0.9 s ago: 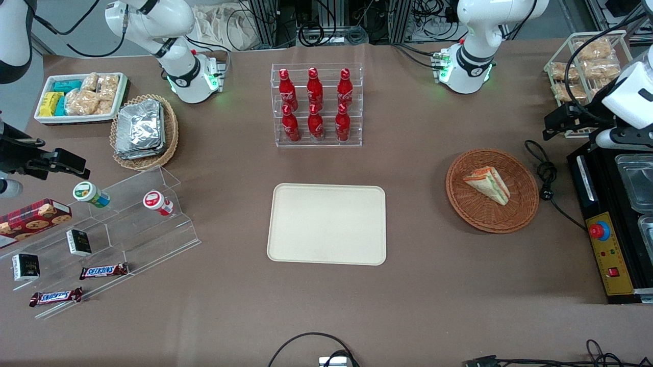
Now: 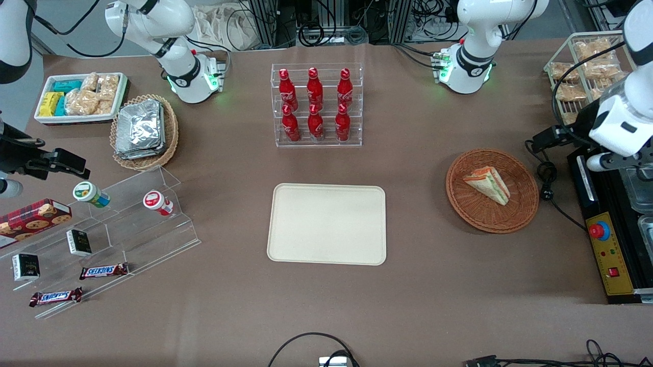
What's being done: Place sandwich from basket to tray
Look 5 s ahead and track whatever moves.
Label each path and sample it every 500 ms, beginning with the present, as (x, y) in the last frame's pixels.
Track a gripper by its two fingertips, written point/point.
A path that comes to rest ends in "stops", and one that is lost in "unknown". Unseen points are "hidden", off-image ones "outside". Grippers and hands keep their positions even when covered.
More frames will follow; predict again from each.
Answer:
triangular sandwich: (489, 185) (489, 185) (489, 185) (489, 185) (489, 185) (489, 185) (489, 185) (489, 185) (490, 185) (488, 193) (462, 203)
gripper: (535, 150)/(572, 144) (516, 163)/(547, 152) (505, 170)/(530, 157) (498, 178)/(518, 162) (488, 186)/(506, 169) (481, 187)/(498, 170) (477, 187)/(494, 171) (479, 184)/(488, 176) (486, 179)/(494, 173) (480, 182)/(486, 179) (458, 187)/(464, 186)

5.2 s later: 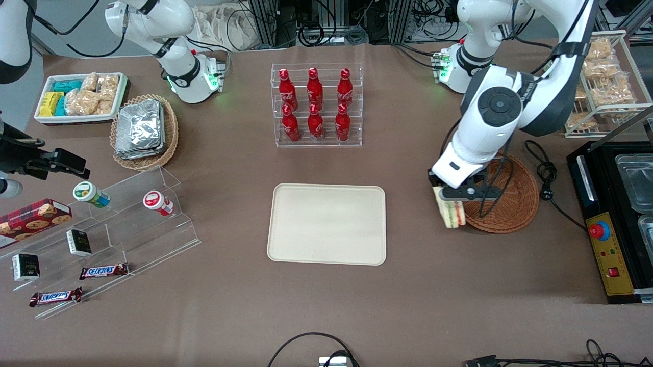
triangular sandwich: (450, 206) (407, 207) (383, 204) (376, 215) (367, 219) stops
gripper: (443, 189)/(451, 189) (401, 189)/(410, 190) (378, 185)/(387, 187) (372, 198)/(380, 199) (364, 206)/(371, 207) (362, 208)/(369, 209) (357, 209)/(375, 212) (356, 221)/(385, 221) (379, 222)/(411, 216) (423, 226)/(457, 214) (462, 214)/(500, 207)

